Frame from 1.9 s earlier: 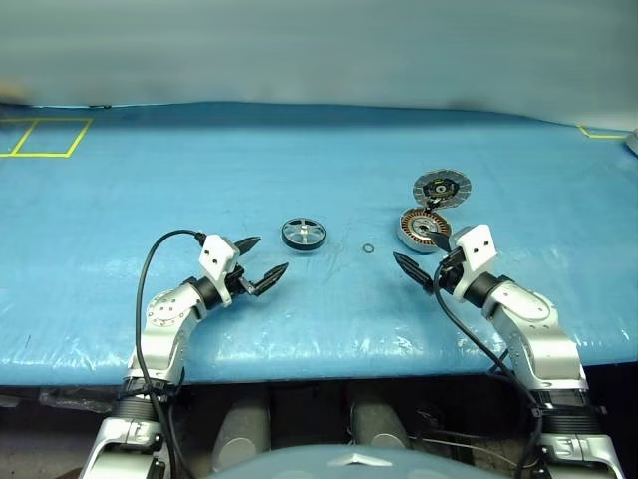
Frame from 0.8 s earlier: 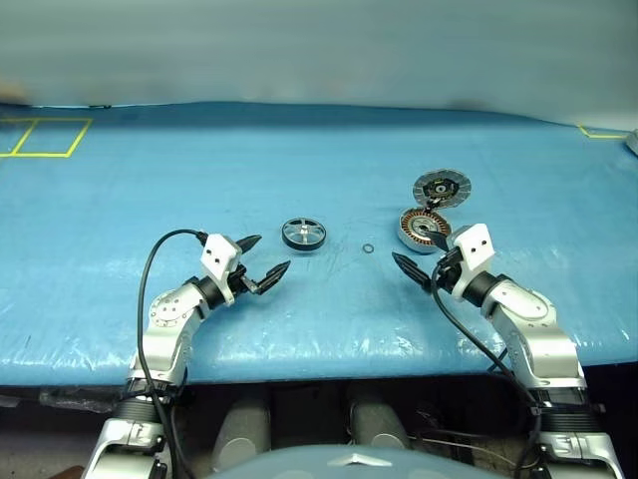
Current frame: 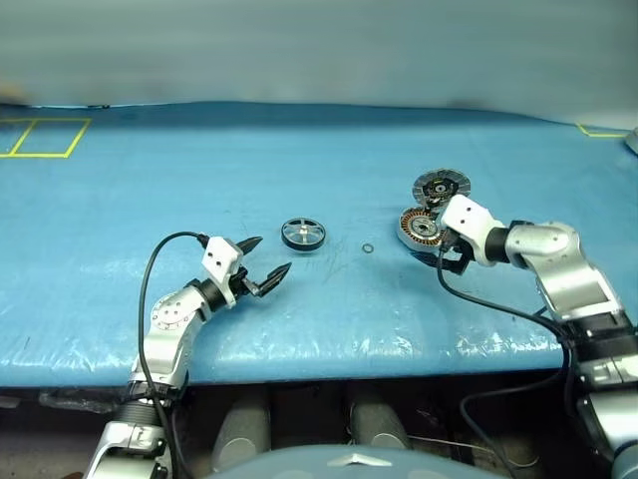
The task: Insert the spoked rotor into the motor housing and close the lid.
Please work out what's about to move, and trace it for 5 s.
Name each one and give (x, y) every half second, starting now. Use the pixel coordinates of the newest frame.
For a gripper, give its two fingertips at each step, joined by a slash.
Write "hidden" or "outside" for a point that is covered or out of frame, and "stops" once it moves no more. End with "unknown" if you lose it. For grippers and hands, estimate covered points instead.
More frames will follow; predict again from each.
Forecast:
motor housing with copper coils: (424, 231) (424, 231) (424, 231) (419, 240) (391, 259) (345, 269) (326, 272) (309, 278) (305, 281) stops
round metal motor lid: (442, 189) (442, 189) (443, 189) (437, 197) (407, 217) (362, 227) (346, 231) (322, 235) (311, 235) (306, 235) (306, 235)
left gripper: (263, 237)/(292, 262) (257, 247)/(287, 270) (255, 246)/(286, 269) (254, 247)/(285, 269) (252, 249)/(283, 270) (250, 249)/(281, 270) (246, 250)/(278, 271) (240, 250)/(272, 271) stops
right gripper: (410, 253)/(431, 217) (421, 262)/(435, 220) (418, 255)/(430, 224) (413, 261)/(422, 235) (387, 283)/(395, 256) (339, 294)/(348, 266) (318, 298)/(329, 270) (300, 310)/(313, 270) (327, 289)/(348, 251) (361, 266)/(389, 249) (356, 255)/(384, 239)

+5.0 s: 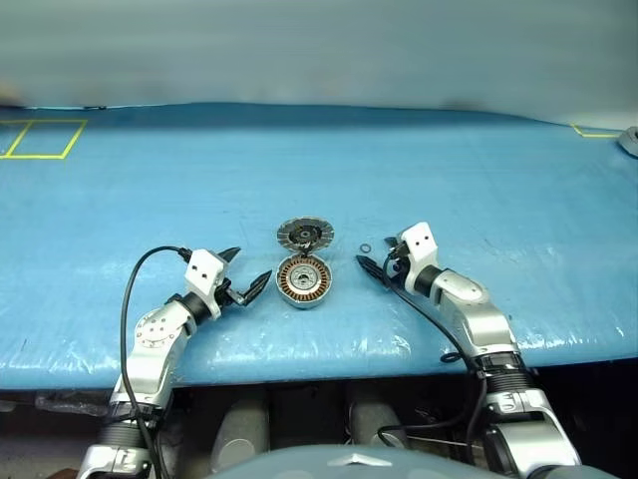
small dark ring washer: (368, 249) (365, 247) (363, 261) (324, 272) (307, 276) stops
left gripper: (241, 247)/(272, 269) (243, 246)/(274, 268) (249, 254)/(277, 282) (255, 266)/(280, 300) stops
right gripper: (356, 255)/(384, 239) (359, 246)/(367, 242) (359, 261)/(366, 255) (321, 276)/(326, 265) (302, 281)/(306, 269) (298, 281)/(302, 269) (298, 277)/(302, 268) stops

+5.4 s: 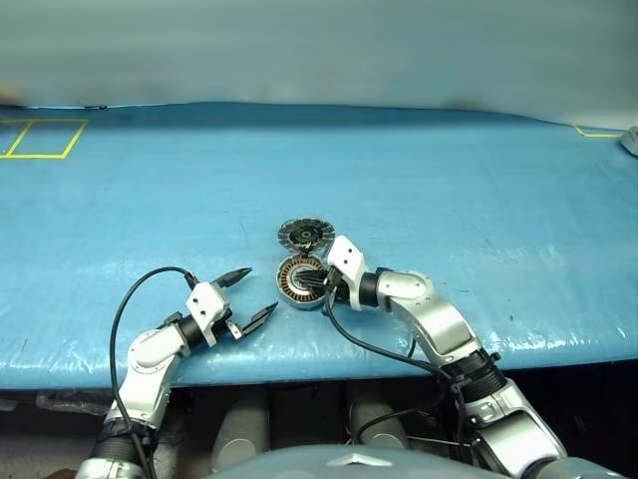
left gripper: (252, 268)/(278, 301) (251, 268)/(277, 302) (234, 256)/(264, 285) (248, 229)/(267, 260) (271, 199)/(277, 234) (277, 191)/(272, 228) (283, 197)/(277, 223) (293, 204)/(288, 222) (297, 222)/(290, 237) (294, 233)/(289, 241) (286, 234)/(282, 237)
right gripper: (295, 277)/(298, 273) (296, 272)/(299, 268) (298, 271)/(301, 267) (315, 270)/(318, 266) (334, 268)/(337, 265) (344, 273)/(347, 270) (347, 278)/(350, 275) (349, 282)/(352, 278) (351, 282)/(354, 278) (352, 279)/(355, 276) (352, 273)/(355, 270)

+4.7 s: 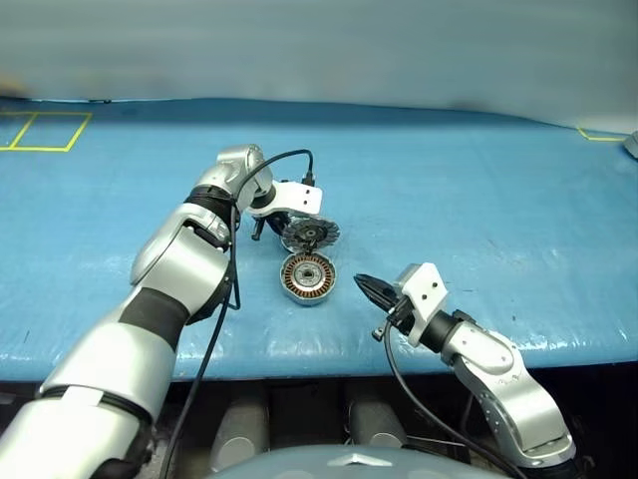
spoked rotor with black rim: (302, 235) (292, 234) (269, 232) (243, 230) (245, 263) (265, 273) (289, 271) (299, 271) stops
left gripper: (292, 234)/(288, 237) (282, 234)/(278, 237) (258, 233)/(255, 237) (231, 233)/(229, 237) (234, 266)/(233, 272) (254, 272)/(252, 278) (277, 267)/(275, 273) (289, 267)/(286, 271) (292, 265)/(289, 269) (291, 264)/(288, 269) (287, 264)/(284, 272)
right gripper: (353, 277)/(356, 274) (352, 270)/(355, 266) (359, 264)/(362, 261) (369, 260)/(372, 257) (360, 276)/(363, 273) (345, 291)/(348, 288) (341, 296)/(344, 293) (340, 296)/(343, 293) (343, 297)/(346, 294) (344, 292)/(347, 289) (345, 282)/(348, 279)

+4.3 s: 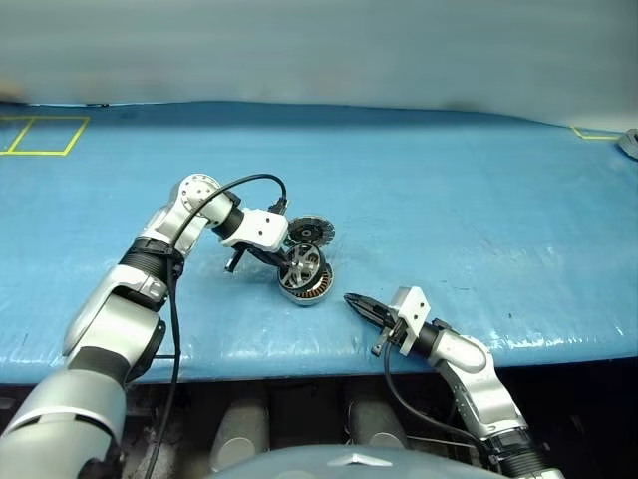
spoked rotor with black rim: (302, 267) (303, 269) (303, 271) (304, 272) (304, 272) (303, 274) (302, 276) (301, 277) stops
left gripper: (293, 263)/(290, 267) (288, 264)/(286, 271) (284, 265)/(282, 274) (279, 268)/(278, 279) (277, 280)/(279, 290) (276, 285)/(279, 294) (274, 288)/(278, 296) stops
right gripper: (344, 296)/(347, 293) (345, 286)/(348, 283) (345, 276)/(348, 273) (341, 265)/(344, 261) (319, 259)/(322, 255) (309, 264)/(312, 260) (299, 262)/(302, 258) (286, 262)/(289, 258) (293, 268)/(296, 264) (291, 274)/(294, 270) (319, 269)/(322, 265)

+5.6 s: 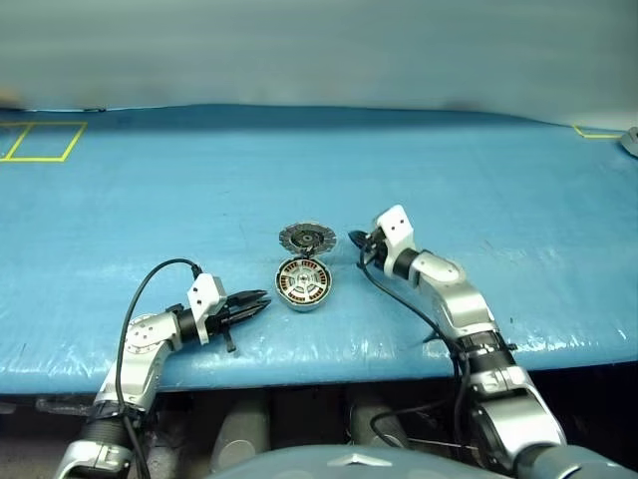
round metal motor lid: (307, 238) (306, 245) (300, 278) (302, 277) stops
left gripper: (267, 291)/(271, 299) (263, 290)/(267, 297) (260, 287)/(264, 294) (264, 286)/(268, 294) (268, 285)/(272, 292) (269, 285)/(273, 293) (269, 285)/(273, 293) (269, 285)/(273, 293) (268, 285)/(272, 293) (269, 282)/(273, 289) (271, 276)/(274, 281)
right gripper: (348, 235)/(351, 232) (301, 223)/(304, 220) (291, 274)/(294, 270) (295, 264)/(298, 260) (276, 281)/(301, 247) (280, 283)/(302, 253) (284, 283)/(302, 257) stops

